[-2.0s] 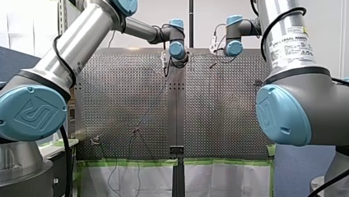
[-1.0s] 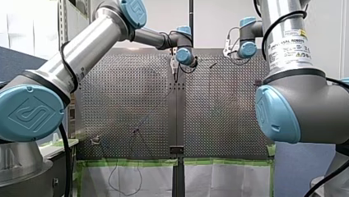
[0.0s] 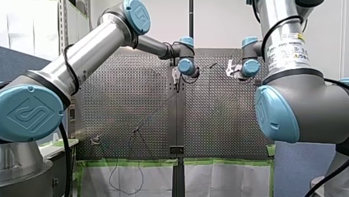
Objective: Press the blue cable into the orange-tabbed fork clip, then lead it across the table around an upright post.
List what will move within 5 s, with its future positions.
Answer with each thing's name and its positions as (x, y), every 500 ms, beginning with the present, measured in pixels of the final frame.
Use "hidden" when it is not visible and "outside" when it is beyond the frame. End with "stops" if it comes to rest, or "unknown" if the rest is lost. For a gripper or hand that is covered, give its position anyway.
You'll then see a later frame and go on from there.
blue cable: (149, 119) (152, 116) (156, 114) (161, 110) (166, 107) (170, 105) (175, 103) (176, 102) stops
robot's right gripper: (243, 76) (239, 88) (239, 100) (242, 111) (251, 122) (260, 133) (267, 143) (273, 150) stops

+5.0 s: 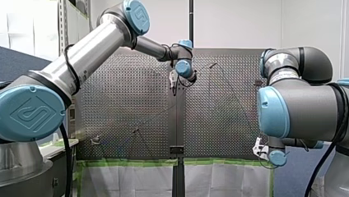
robot's left gripper: (194, 78) (198, 78) (194, 79) (193, 78) (200, 77) (203, 72) (205, 60) (207, 62) (208, 60) (209, 59) (205, 60)

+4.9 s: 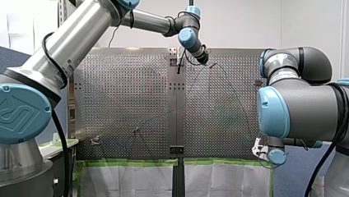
robot's left gripper: (206, 60) (202, 60) (202, 60) (203, 59) (200, 50) (195, 40) (190, 29) (184, 19) (180, 17) (180, 35) (177, 48)

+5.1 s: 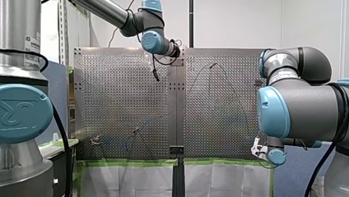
robot's left gripper: (177, 50) (172, 63) (168, 72) (164, 89) (160, 100) stops

